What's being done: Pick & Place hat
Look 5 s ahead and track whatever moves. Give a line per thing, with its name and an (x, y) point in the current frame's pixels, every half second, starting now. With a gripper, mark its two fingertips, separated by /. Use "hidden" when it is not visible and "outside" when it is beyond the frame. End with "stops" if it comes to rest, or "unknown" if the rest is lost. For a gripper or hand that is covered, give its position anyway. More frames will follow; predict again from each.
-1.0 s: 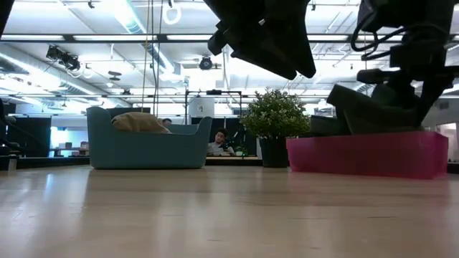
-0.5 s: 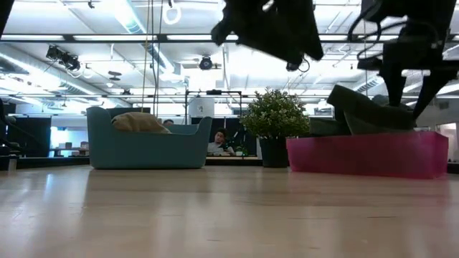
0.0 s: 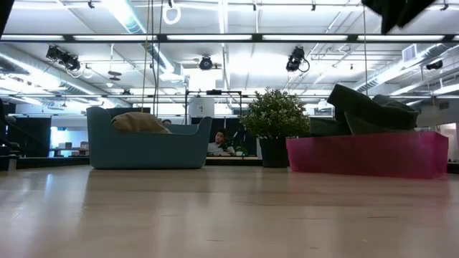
robot's left gripper: outside outside (155, 25)/(156, 24) (145, 2)/(145, 2) (145, 45)/(145, 45) (147, 36)/(147, 36) (142, 53)/(142, 53) (140, 54)/(140, 54) (139, 76)/(139, 76) (131, 48)/(129, 47) (123, 47)/(122, 46)
robot's right gripper: (400, 32)/(385, 38) outside outside outside/(390, 0) (385, 6)/(384, 6) outside (376, 13)/(375, 14) (372, 40)/(372, 41) (372, 49)/(371, 49) stops

